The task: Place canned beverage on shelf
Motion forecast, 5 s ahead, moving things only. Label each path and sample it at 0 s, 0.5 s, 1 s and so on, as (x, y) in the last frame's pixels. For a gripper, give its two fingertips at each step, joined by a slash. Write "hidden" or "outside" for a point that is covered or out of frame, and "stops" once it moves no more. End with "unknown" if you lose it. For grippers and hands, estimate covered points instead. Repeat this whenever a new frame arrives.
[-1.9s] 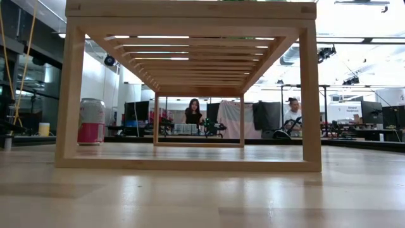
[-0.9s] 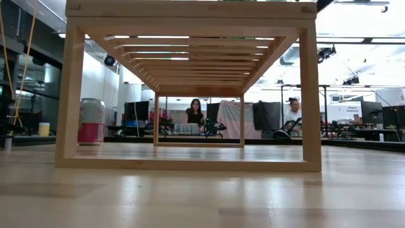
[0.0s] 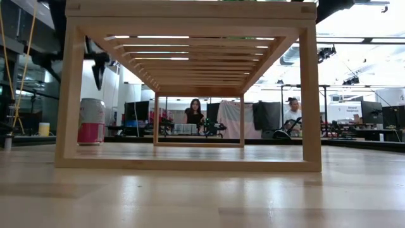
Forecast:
left gripper: (62, 84)/(99, 90) (70, 99)/(106, 103) (70, 104)/(102, 108) outside outside outside outside outside outside outside outside

